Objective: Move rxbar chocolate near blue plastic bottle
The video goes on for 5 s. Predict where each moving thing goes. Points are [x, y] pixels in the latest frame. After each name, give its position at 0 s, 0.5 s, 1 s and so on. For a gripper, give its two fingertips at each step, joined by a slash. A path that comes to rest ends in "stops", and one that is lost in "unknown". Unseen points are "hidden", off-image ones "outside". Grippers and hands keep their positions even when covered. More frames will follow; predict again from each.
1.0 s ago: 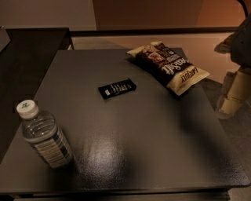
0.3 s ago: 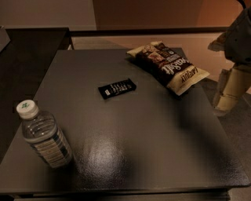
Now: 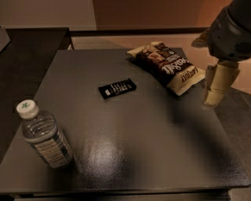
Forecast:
robot gripper: [208, 107]/[194, 44] [188, 102]/[169, 46] [172, 99]/[149, 49] [160, 98]/[137, 51] [151, 96]/[129, 52] [145, 98]/[124, 57] [140, 99]/[119, 63] [139, 100]/[118, 65] [137, 102]/[117, 68] [133, 100]/[118, 75] [131, 96]/[119, 77]

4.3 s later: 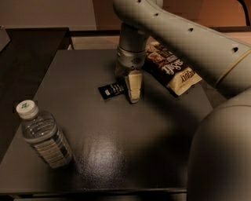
black rxbar chocolate bar: [117, 89] [117, 89] [117, 90] [118, 92] [119, 96] [119, 104] [115, 118] [111, 132] [104, 141] [98, 139] [97, 141]
robot gripper: [134, 101]/[118, 74] [131, 97]/[119, 76] [129, 93]/[120, 79] [128, 92]/[121, 82] [130, 97]/[123, 86] [131, 104]/[122, 94] [127, 117]/[118, 107] [124, 130]/[113, 120] [116, 138]/[106, 127] [109, 136]/[100, 125] [109, 137]/[95, 121]

